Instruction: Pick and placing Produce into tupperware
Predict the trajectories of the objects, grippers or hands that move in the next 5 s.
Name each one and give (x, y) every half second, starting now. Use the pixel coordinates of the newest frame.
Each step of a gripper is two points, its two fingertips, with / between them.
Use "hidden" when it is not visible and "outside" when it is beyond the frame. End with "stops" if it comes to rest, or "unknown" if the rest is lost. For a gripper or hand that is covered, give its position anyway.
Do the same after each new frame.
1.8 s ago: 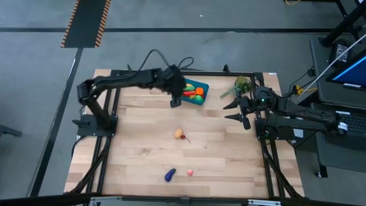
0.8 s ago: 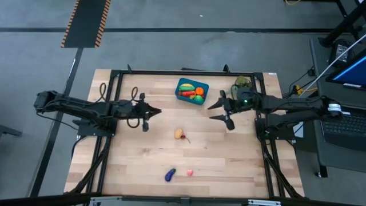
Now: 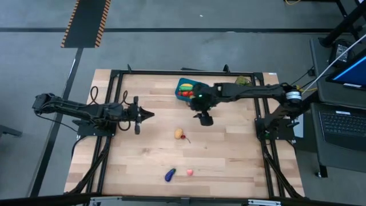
robot's right gripper: (194, 118)/(192, 111) (182, 125)/(180, 116) (183, 130)/(179, 120) (181, 135)/(177, 125) (179, 136)/(175, 127) (180, 140)/(175, 131) (180, 139)/(175, 130) (181, 138)/(177, 129) (180, 138)/(177, 129) (178, 139)/(175, 130) (177, 138)/(176, 130)

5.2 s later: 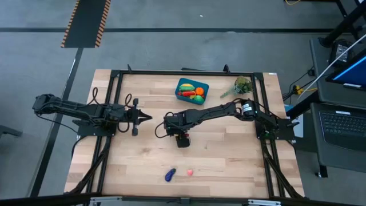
tan toy potato: hidden hidden hidden hidden (203, 112) (209, 111) (214, 112) (216, 115) (215, 110) (210, 105) (204, 94)
robot's right gripper: (178, 138)/(176, 130) (179, 134)/(179, 127) (186, 125)/(187, 118) (197, 120)/(200, 112) (198, 118)/(201, 110) (205, 115)/(208, 107) (211, 116)/(212, 108) (213, 121)/(213, 112) (213, 115)/(213, 106) (208, 110)/(207, 102) (198, 97)/(198, 90)

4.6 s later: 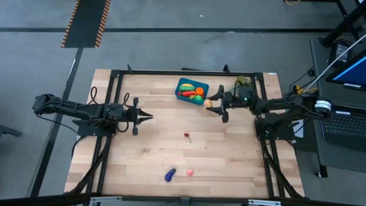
tan toy potato: (208, 104) (202, 92) (197, 80) (198, 84) (193, 84) (193, 86) (194, 86) (196, 88) stops
robot's right gripper: (206, 108)/(205, 100) (196, 95)/(197, 88) (193, 83)/(196, 77) (195, 88)/(197, 82) (191, 89)/(192, 83) (191, 90)/(193, 84) (192, 90)/(194, 85) (191, 93)/(195, 83) (194, 90)/(198, 80) (204, 101)/(207, 89) (207, 117)/(207, 104)

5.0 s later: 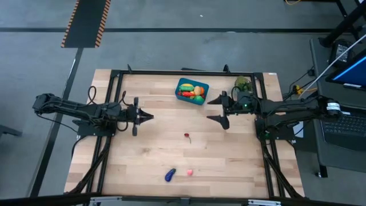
robot's left gripper: (154, 117)/(154, 117) (155, 117)/(154, 126) (159, 130)/(158, 139) (164, 149)/(163, 159) (169, 166)/(170, 177) (161, 169)/(164, 177) (163, 166)/(167, 173) (167, 166)/(171, 173) (168, 169)/(173, 176) stops
robot's right gripper: (207, 117)/(207, 104) (207, 122)/(206, 108) (208, 122)/(208, 109) (210, 131)/(207, 117) (214, 146)/(209, 132) (216, 149)/(210, 134) stops

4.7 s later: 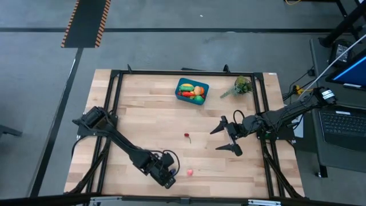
purple toy eggplant: (170, 175) (169, 174) (169, 173) (169, 172) (168, 170) (168, 165) (169, 154) (168, 149) (174, 142) (181, 135) (186, 126)
robot's left gripper: (168, 169)/(172, 176) (168, 170)/(172, 176) (165, 167)/(168, 174) (165, 167)/(167, 171) (165, 167)/(166, 171) (166, 163)/(167, 167) (168, 149)/(169, 154) (166, 148)/(168, 152) (176, 151)/(176, 155) (183, 143)/(183, 147) (189, 126)/(188, 129)

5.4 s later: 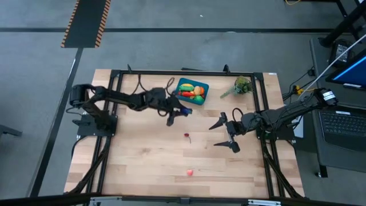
purple toy eggplant: (186, 111) (182, 97) (182, 90) (185, 86) (187, 82) (188, 81) (188, 82) (186, 83) stops
robot's left gripper: (188, 111)/(188, 114) (185, 97)/(185, 100) (183, 90)/(183, 93) (187, 84)/(187, 87) (187, 82)/(188, 84) (185, 80)/(185, 83) (187, 81)/(187, 86) (187, 79)/(188, 83) (186, 81)/(186, 85) (184, 102)/(184, 106) (173, 120)/(172, 125)
robot's right gripper: (214, 145)/(209, 130) (213, 144)/(209, 129) (210, 134)/(207, 118) stops

